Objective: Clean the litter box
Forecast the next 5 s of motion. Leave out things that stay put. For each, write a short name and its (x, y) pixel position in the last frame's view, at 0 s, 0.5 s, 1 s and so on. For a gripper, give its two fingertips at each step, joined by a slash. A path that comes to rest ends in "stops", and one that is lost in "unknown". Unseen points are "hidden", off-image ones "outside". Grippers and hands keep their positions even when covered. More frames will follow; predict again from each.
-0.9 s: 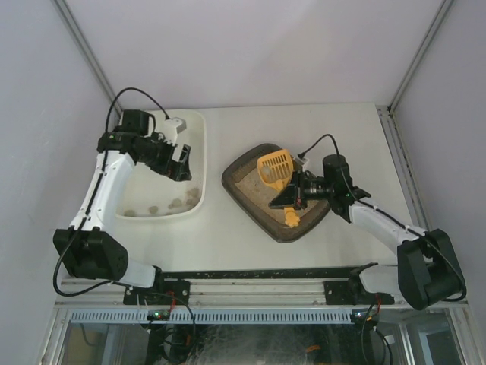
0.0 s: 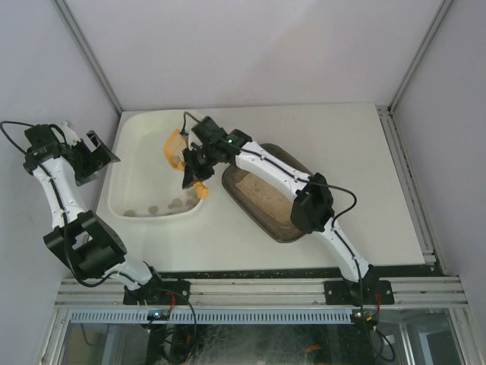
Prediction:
orange slotted litter scoop: (183, 161) (191, 162) (200, 162) (208, 163) (263, 157) (281, 161) (287, 157) (291, 152) (286, 165) (278, 183) (276, 194)
grey litter clump: (176, 159) (180, 170) (185, 181) (189, 192) stops
robot's left gripper: (98, 175)/(118, 159) (103, 182)/(122, 167) (99, 183)/(119, 168) (103, 168)/(130, 159) (101, 165)/(128, 154) (130, 144)/(159, 136) (170, 154)/(196, 154) (193, 140)/(218, 143) (193, 116)/(217, 121) (197, 108)/(221, 114) (200, 108)/(223, 116)
robot's right gripper: (186, 185)/(188, 185) (202, 197)/(203, 196) (207, 185)/(208, 184) (217, 184)/(218, 183) (273, 185)/(274, 185) (278, 185)/(279, 185) (278, 188)/(279, 188) (287, 173)/(288, 173) (281, 190)/(282, 189) (281, 209)/(282, 209) (273, 217)/(292, 206)

